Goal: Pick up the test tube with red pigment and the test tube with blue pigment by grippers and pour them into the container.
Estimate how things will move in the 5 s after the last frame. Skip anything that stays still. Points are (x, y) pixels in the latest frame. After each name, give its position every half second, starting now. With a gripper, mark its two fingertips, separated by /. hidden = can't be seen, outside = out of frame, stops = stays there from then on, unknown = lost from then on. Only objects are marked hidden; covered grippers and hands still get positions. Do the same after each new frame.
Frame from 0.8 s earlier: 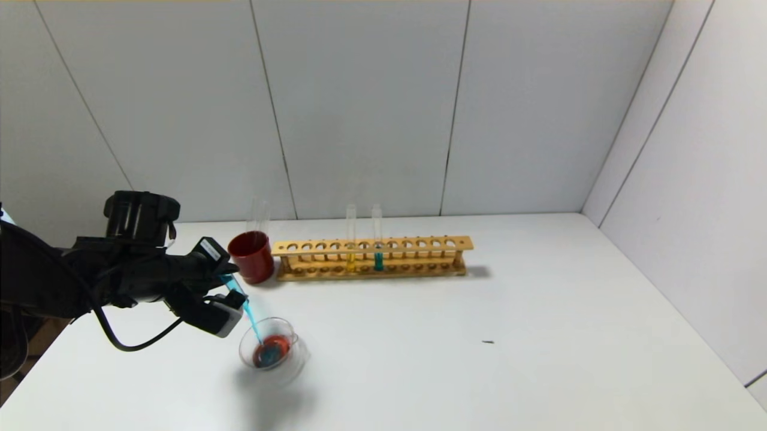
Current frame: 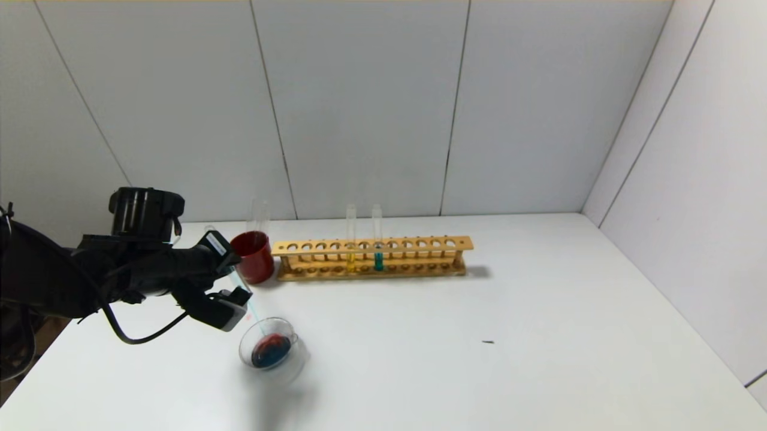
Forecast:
glass test tube with blue pigment: (231, 268) (233, 262) (234, 255) (235, 249) (233, 249) (231, 248) (227, 244) (224, 239) (222, 224) (224, 203) (232, 212)
robot's left gripper: (240, 264)/(234, 270) (246, 266)/(241, 272) (245, 260)/(239, 265) (246, 253)/(240, 258) (243, 255)/(237, 259) (244, 250)/(238, 254) (244, 248)/(237, 251) (235, 242)/(230, 248) (216, 226)/(221, 235) (229, 197)/(237, 200) (232, 204)/(239, 207)

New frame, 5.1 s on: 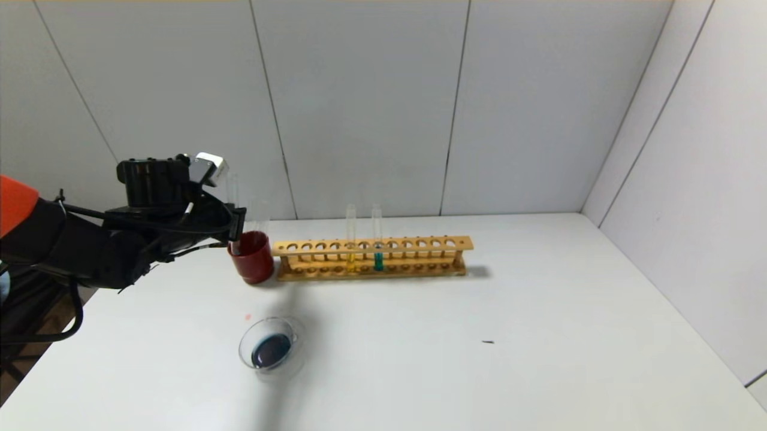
glass test tube with blue pigment: (234, 214) (242, 222) (244, 226) (248, 230) (251, 234) stops
robot's left gripper: (236, 209)/(243, 211) (246, 215)/(252, 217) (246, 219)/(252, 220) (248, 224)/(254, 225) (250, 224)/(256, 226) (237, 222)/(265, 229) (219, 204)/(264, 216) (129, 138)/(197, 155) outside outside outside

